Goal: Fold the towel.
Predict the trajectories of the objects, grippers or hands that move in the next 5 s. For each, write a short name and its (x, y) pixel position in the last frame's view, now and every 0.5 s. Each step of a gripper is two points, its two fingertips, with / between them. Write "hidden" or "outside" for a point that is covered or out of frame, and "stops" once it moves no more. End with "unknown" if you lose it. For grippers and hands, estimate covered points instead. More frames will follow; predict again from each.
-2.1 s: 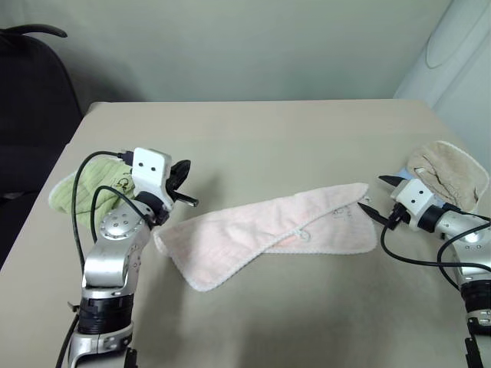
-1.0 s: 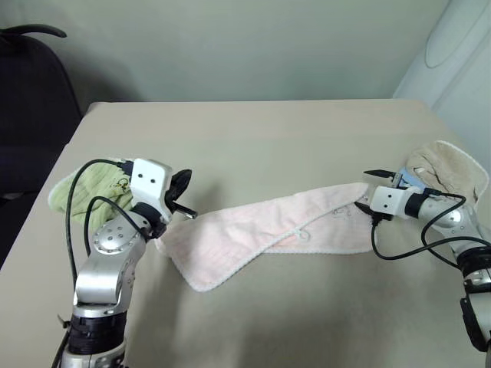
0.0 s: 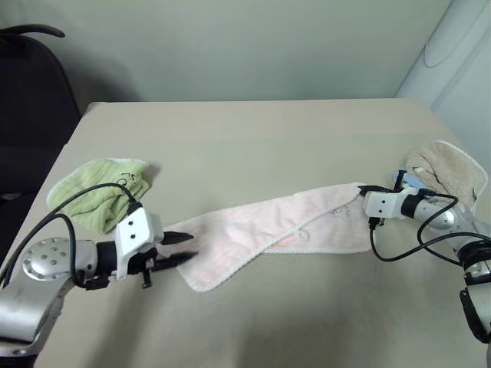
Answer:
pink towel: (265, 232) (265, 232) (265, 232) (274, 228) (285, 174) (291, 137) (291, 198) (278, 204) (279, 204) (285, 203) (294, 201)
left gripper: (194, 236)/(198, 253) (209, 257)/(205, 296) (209, 273)/(205, 299) (208, 247)/(208, 254) (191, 143)/(194, 147) (176, 103)/(180, 107) (187, 203)/(189, 206) (173, 199)/(176, 202) (175, 199)/(186, 205) (171, 194)/(193, 204) (165, 174)/(192, 185)
right gripper: (358, 186)/(359, 192) (356, 191)/(357, 198) (354, 189)/(356, 195) (364, 181)/(365, 187) (402, 136)/(401, 142) (434, 132)/(431, 138) (410, 200)/(408, 206) (386, 173)/(384, 179) (380, 163)/(373, 176) (388, 156)/(372, 178) (421, 162)/(390, 179)

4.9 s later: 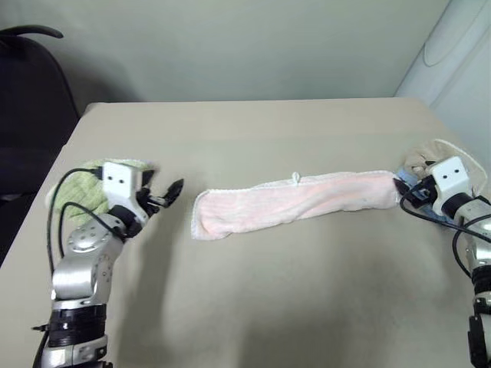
pink towel: (295, 201) (294, 201) (287, 202) (282, 203) (278, 205) (285, 204) (284, 201) (272, 204) (272, 204) (268, 206) (265, 206)
left gripper: (154, 170)/(183, 179) (208, 190)/(229, 209) (192, 199)/(210, 220) (195, 175)/(218, 193) (212, 192)/(232, 212) (213, 199)/(234, 219) (215, 198)/(236, 218) (214, 198)/(235, 216) (207, 198)/(229, 213) (187, 212)/(206, 209) (209, 245)/(213, 240)
right gripper: (425, 163)/(393, 178) (405, 162)/(378, 183) (388, 189)/(390, 198) (361, 191)/(369, 209) (354, 175)/(362, 200) (368, 185)/(373, 194) (350, 186)/(354, 196) (318, 200)/(317, 215) (332, 188)/(321, 215) (308, 195)/(303, 202) (305, 192)/(300, 197)

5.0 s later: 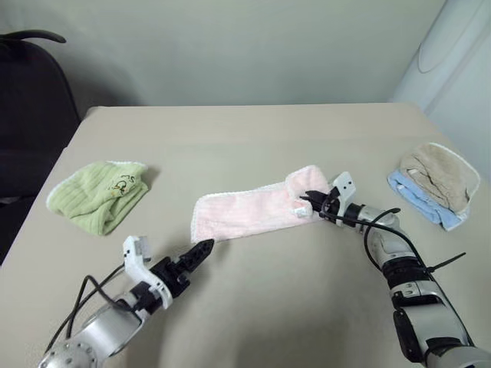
pink towel: (265, 206) (270, 205) (264, 205) (250, 201) (270, 195) (283, 198) (282, 197) (282, 202) (282, 202) stops
left gripper: (209, 245)/(213, 240) (214, 230)/(220, 216) (201, 227)/(205, 219) (189, 207)/(192, 202) (272, 188)/(276, 185) (314, 209)/(318, 206) (276, 163)/(288, 168) (268, 205)/(272, 207) (249, 181)/(252, 180) (220, 195)/(225, 194) (240, 203)/(247, 199)
right gripper: (305, 192)/(300, 197) (307, 186)/(301, 190) (318, 179)/(311, 183) (338, 163)/(331, 166) (350, 161)/(342, 163) (359, 166)/(351, 168) (348, 156)/(344, 158) (301, 200)/(295, 202) (315, 192)/(310, 194) (329, 176)/(314, 186) (334, 174)/(314, 185)

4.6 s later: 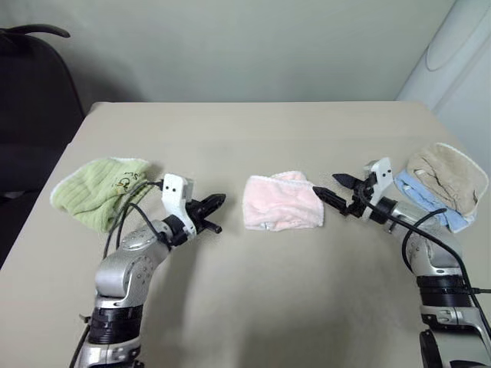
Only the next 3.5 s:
pink towel: (282, 202) (287, 202) (292, 202) (296, 203) (278, 183) (144, 90) (120, 140) (100, 180)
left gripper: (222, 196)/(226, 195) (244, 205)/(252, 200) (267, 213)/(277, 205) (281, 217)/(290, 210) (263, 197)/(267, 191) (142, 102)/(140, 92) (115, 154)/(115, 141) (74, 198)/(74, 179)
right gripper: (332, 175)/(312, 187) (335, 174)/(314, 185) (337, 173)/(316, 183) (338, 171)/(316, 180) (340, 169)/(317, 178) (348, 166)/(325, 172) (341, 166)/(318, 173) (335, 169)/(313, 175)

